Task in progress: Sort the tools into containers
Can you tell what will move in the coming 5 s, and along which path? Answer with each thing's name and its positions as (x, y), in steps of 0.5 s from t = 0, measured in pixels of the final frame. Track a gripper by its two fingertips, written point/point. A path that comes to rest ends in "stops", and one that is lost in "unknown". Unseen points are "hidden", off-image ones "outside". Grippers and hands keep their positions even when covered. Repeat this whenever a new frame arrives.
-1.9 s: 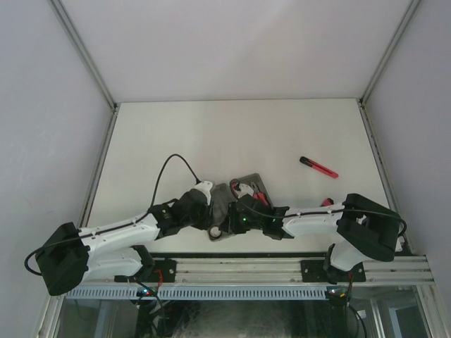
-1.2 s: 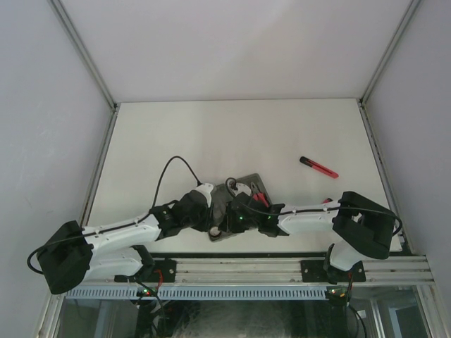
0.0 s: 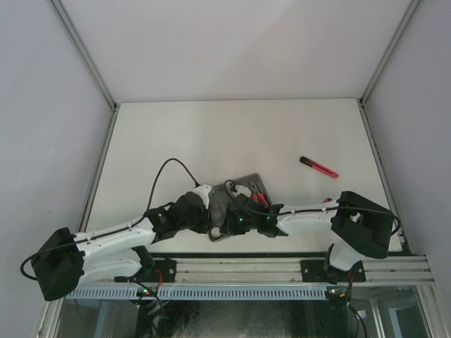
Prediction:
robot's left gripper: (211, 223)/(213, 224) (212, 225)/(213, 225) (213, 225)/(214, 225) (215, 225)/(215, 225) (216, 225)/(216, 225) (216, 226)/(216, 226) (217, 229)/(217, 229) (219, 230)/(219, 230) (214, 233)/(214, 233) (216, 233)/(216, 233) (214, 237)/(214, 237)

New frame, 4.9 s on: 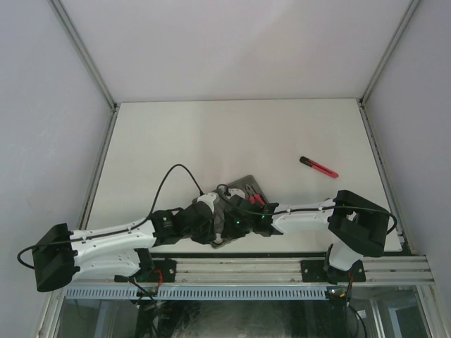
black tape roll with red label: (218, 239) (218, 239) (218, 238) (219, 237) (219, 235) (218, 232) (218, 232) (218, 234) (219, 228) (221, 215) (222, 202)
robot's left gripper: (215, 237)/(215, 237) (214, 238)/(214, 238) (214, 238)/(214, 238) (218, 239)/(218, 239) (219, 239)/(219, 239) (217, 231)/(217, 231) (216, 223)/(216, 223) (210, 222)/(211, 222) (208, 221)/(209, 221) (196, 205)/(207, 208) (200, 183)/(212, 199)
robot's right gripper: (223, 235)/(223, 234) (223, 234)/(223, 234) (223, 234)/(223, 234) (224, 234)/(224, 234) (224, 234)/(224, 234) (222, 229)/(223, 229) (223, 226)/(224, 226) (221, 229)/(226, 228) (223, 232)/(224, 232) (231, 213)/(231, 213) (224, 198)/(224, 198)

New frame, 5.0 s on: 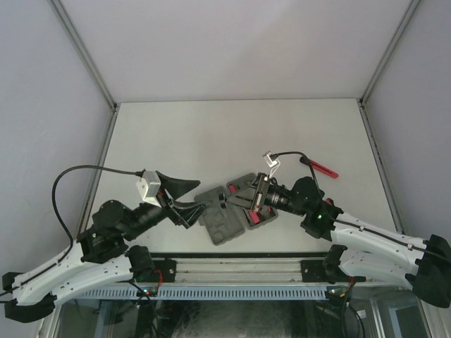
black tape roll with red label: (222, 201) (225, 201) (225, 201) (226, 200) (224, 199) (216, 203) (216, 212) (217, 222) (219, 230) (219, 234) (219, 236)
robot's left gripper: (201, 183)/(213, 200) (216, 185)/(224, 207) (224, 187)/(230, 207) (230, 191)/(234, 208) (231, 194)/(234, 207) (220, 198)/(225, 208) (210, 221)/(218, 227) (209, 226)/(217, 231) (213, 231)/(221, 236) (215, 233)/(224, 238) (216, 233)/(225, 239)
robot's right gripper: (223, 198)/(224, 198) (224, 199)/(224, 199) (224, 198)/(224, 198) (224, 198)/(224, 198) (226, 198)/(226, 197) (247, 197)/(249, 196) (257, 201)/(261, 201) (257, 205)/(262, 205) stops

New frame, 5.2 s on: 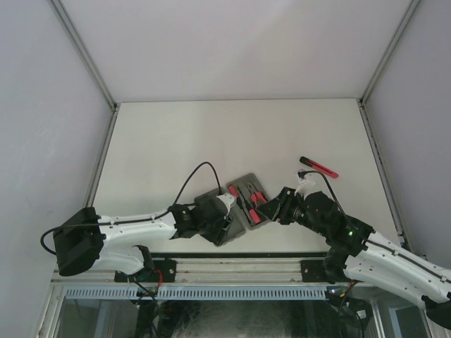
robot's left gripper: (216, 232)/(226, 239) (216, 226)/(226, 232) (207, 213)/(217, 217) (202, 211)/(214, 214) (203, 220)/(212, 222) (210, 227)/(215, 229) (211, 231)/(214, 232) (211, 237)/(213, 238) (213, 230)/(215, 231) (214, 230)/(216, 231) (216, 233)/(218, 234)
robot's right gripper: (257, 207)/(262, 208) (256, 208)/(262, 209) (245, 219)/(251, 219) (228, 226)/(234, 225) (221, 230)/(226, 229) (223, 232)/(226, 231) (225, 233)/(228, 232) stops

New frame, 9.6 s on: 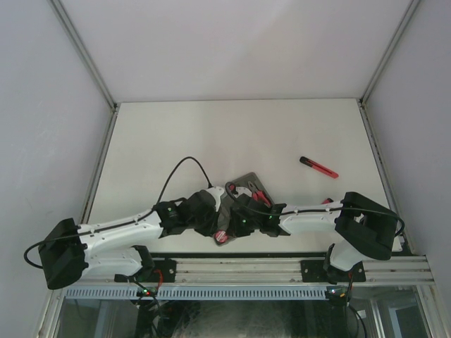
robot's left gripper: (217, 229)/(217, 229) (217, 233)/(217, 233) (217, 233)/(217, 233) (217, 234)/(217, 234) (219, 234)/(219, 234) (213, 226)/(216, 228) (198, 221)/(205, 221) (199, 215)/(208, 214) (201, 215)/(208, 215) (202, 214)/(207, 213) (200, 200)/(209, 199)
robot's right gripper: (227, 234)/(227, 234) (227, 234)/(227, 234) (227, 234)/(227, 234) (227, 234)/(227, 234) (227, 233)/(228, 233) (226, 232)/(229, 231) (249, 206)/(258, 205) (269, 200)/(283, 202) (265, 205)/(278, 207) (264, 209)/(276, 211) (263, 205)/(277, 208)

